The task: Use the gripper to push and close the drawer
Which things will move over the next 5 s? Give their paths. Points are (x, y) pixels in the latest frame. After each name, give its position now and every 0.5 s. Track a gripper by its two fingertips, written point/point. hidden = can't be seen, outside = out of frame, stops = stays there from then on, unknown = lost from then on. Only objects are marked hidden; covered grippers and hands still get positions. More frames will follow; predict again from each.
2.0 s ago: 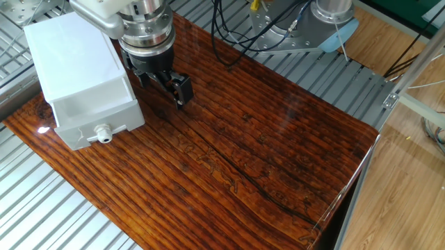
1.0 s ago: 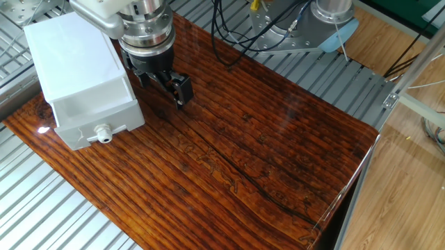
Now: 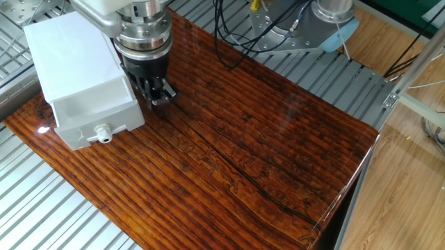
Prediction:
gripper: (152, 106)/(152, 106) (135, 100)/(134, 99) (118, 108)/(105, 104) (116, 118)/(93, 113) (118, 127)/(90, 121) (117, 130)/(91, 122) (115, 131)/(93, 125) (116, 137)/(94, 131) (114, 139)/(92, 134) (119, 135)/(97, 132) (121, 127)/(100, 124)

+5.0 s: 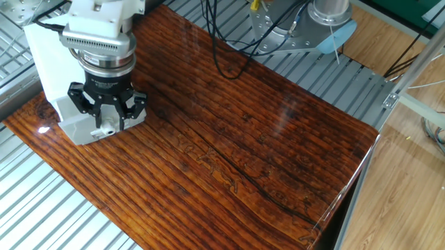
white drawer with white knob: (99, 110) (98, 110) (97, 108) (96, 106) (96, 105) (95, 103) (94, 100) (92, 97) stops
gripper: (121, 126)/(99, 124) (120, 122)/(98, 120) (120, 117)/(98, 115) (121, 110)/(100, 109) (123, 107)/(102, 105) (128, 101)/(108, 100) (128, 96)/(111, 95) (127, 92)/(110, 90) (131, 93)/(114, 92) (126, 92)/(112, 90) (136, 92)/(136, 91)

